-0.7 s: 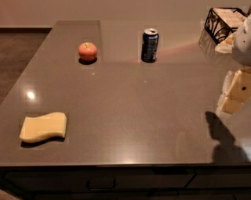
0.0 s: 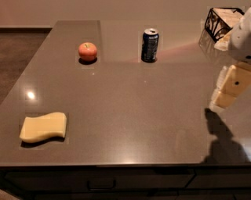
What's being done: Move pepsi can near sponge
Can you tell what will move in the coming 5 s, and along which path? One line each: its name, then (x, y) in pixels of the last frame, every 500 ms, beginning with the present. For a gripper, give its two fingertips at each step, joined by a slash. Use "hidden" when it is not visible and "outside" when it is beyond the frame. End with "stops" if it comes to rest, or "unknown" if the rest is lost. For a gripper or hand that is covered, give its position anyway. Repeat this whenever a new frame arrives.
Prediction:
blue pepsi can: (150, 45) (150, 45) (150, 45) (150, 45) (150, 45) (150, 45) (150, 45) (150, 45) (150, 45) (145, 46) (135, 48)
robot gripper: (214, 109)/(217, 46) (203, 92)/(213, 45) (191, 75)/(209, 43) (183, 62)/(206, 36) (168, 53)/(195, 32) (152, 47)/(180, 29) (144, 46)/(170, 29) (141, 46)/(162, 31) (144, 44)/(153, 35) (140, 44)/(148, 35) (130, 48)/(138, 37)

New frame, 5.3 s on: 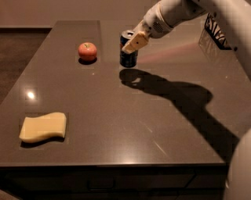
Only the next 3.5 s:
blue pepsi can: (129, 49) (116, 59) (105, 70) (102, 74) (98, 82) (90, 96) (84, 101) (82, 102)
robot gripper: (124, 50)/(131, 38) (113, 62)/(119, 46) (102, 74)/(105, 54) (100, 78)/(103, 58) (96, 87)/(97, 66) (88, 101)/(88, 79) (82, 107)/(81, 84) (80, 108)/(78, 85)

